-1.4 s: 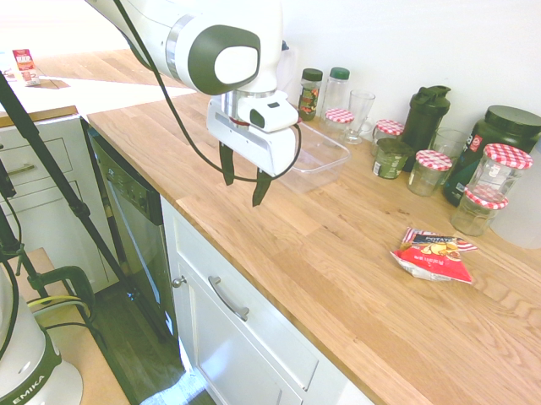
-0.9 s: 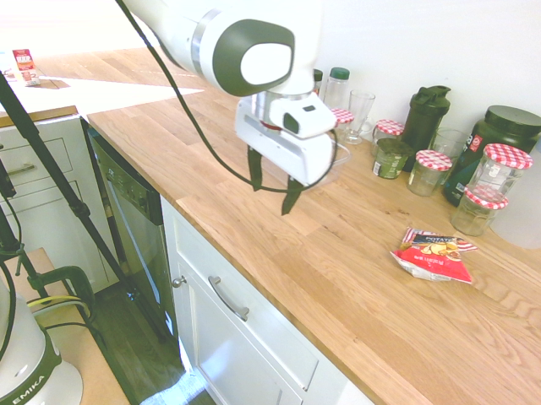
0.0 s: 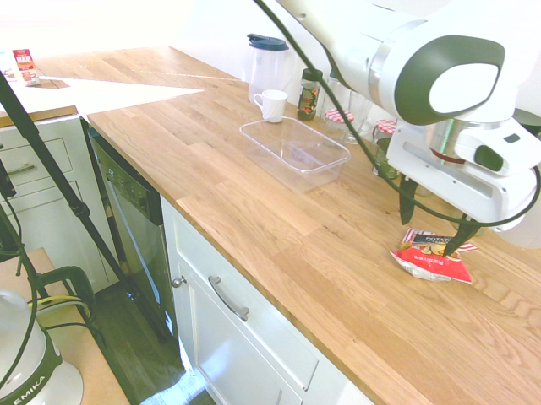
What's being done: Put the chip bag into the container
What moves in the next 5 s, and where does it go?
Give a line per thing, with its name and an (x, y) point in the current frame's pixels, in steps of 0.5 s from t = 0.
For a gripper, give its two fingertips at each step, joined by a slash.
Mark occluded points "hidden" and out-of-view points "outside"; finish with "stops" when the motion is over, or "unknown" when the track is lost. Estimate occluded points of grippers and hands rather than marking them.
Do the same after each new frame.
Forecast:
red potato chip bag: (433, 256) (433, 256) (433, 256) (430, 249) (427, 242) (421, 230) (357, 135) (304, 106) (300, 134) (298, 147) (296, 151)
gripper: (450, 251)/(411, 222) (463, 246)/(426, 219) (462, 254)/(425, 227) (456, 259)/(429, 238) (446, 251)/(436, 244) (431, 212)/(431, 212) (363, 118)/(363, 118) (310, 97)/(310, 97) (307, 124)/(307, 124) (301, 139)/(301, 139) (305, 134)/(300, 134)

